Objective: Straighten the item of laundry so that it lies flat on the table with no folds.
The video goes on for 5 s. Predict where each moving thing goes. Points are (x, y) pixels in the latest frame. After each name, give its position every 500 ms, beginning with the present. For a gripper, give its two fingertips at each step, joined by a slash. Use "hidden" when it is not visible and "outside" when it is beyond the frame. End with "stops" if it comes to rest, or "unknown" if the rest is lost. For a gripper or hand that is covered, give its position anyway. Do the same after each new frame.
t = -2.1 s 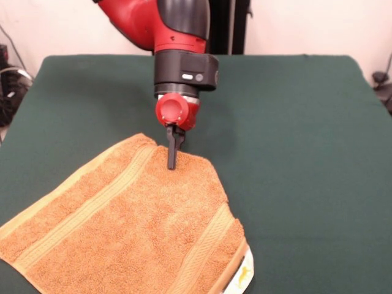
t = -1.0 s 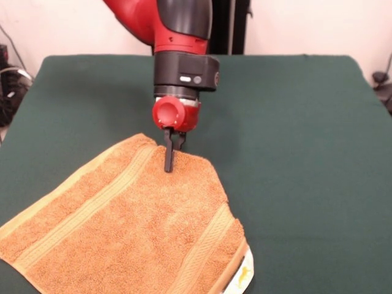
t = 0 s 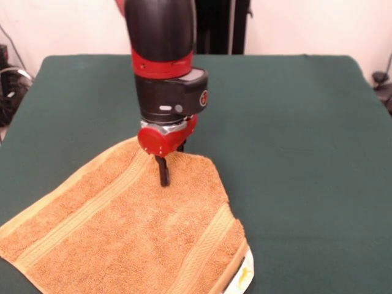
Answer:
orange towel: (136, 238) (137, 240) (153, 243) (211, 237) (251, 230) (252, 229) stops
gripper: (165, 181)/(176, 168) (168, 184)/(179, 169) (183, 191)/(193, 175) (264, 196)/(269, 176) (307, 190)/(309, 169) (308, 190)/(309, 169) (310, 187)/(313, 165) (310, 180)/(312, 158) (308, 146)/(308, 123) (243, 140)/(244, 118) (165, 176)/(169, 155)

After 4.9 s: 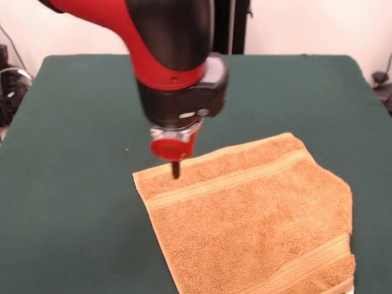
gripper: (168, 174)/(171, 153) (144, 188)/(149, 167) (144, 189)/(149, 168) (140, 194)/(145, 174) (131, 210)/(137, 190) (132, 209)/(137, 192) (135, 199)/(135, 199) (135, 199)/(135, 199) (133, 196)/(133, 196) (103, 175)/(103, 175) (25, 130)/(25, 130)

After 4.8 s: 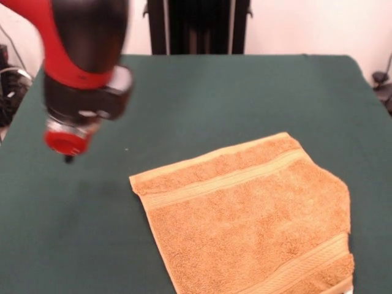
gripper: (68, 156)/(68, 156) outside (3, 105)/(3, 105) (38, 116)/(38, 116) (48, 132)/(61, 114) (77, 141)/(88, 123) (121, 161)/(129, 141) (133, 184)/(141, 164) (128, 205)/(137, 186) (127, 208)/(137, 190) (131, 200)/(131, 200)

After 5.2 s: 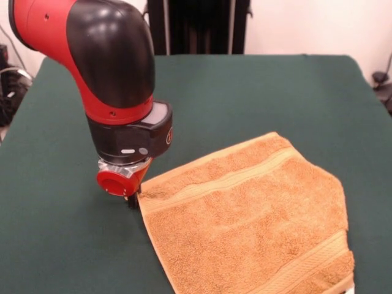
orange towel: (249, 229) (249, 229) (248, 228) (243, 226) (219, 218) (136, 184) (92, 155) (86, 152) stops
gripper: (131, 200)/(131, 200) (131, 200)/(131, 200) (129, 194)/(129, 194) (127, 189)/(127, 189) (113, 178)/(113, 178) (48, 126)/(48, 126) (11, 92)/(11, 92) (10, 92)/(10, 92) (20, 114)/(25, 107) (28, 126)/(39, 110) (29, 124)/(40, 108)

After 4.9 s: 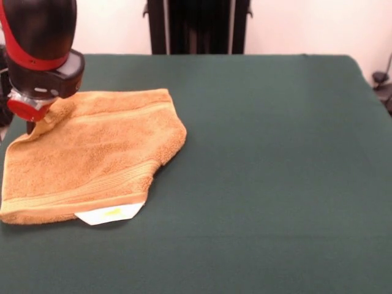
gripper: (30, 127)/(40, 111) (19, 74)/(29, 57) outside outside outside outside outside outside/(6, 64) outside outside outside/(13, 78)

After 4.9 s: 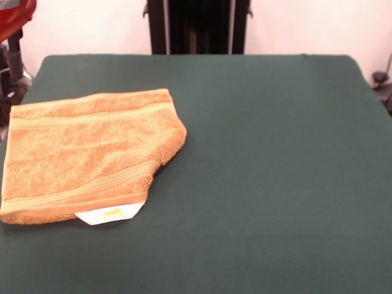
gripper: outside/(11, 77) (7, 98)/(25, 80) (48, 110)/(63, 92) (99, 136)/(110, 116) (129, 154)/(136, 133) (142, 159)/(150, 138) (134, 160)/(141, 139) (115, 168)/(123, 147) (112, 168)/(116, 148) (117, 172)/(116, 151) (120, 179)/(111, 159)

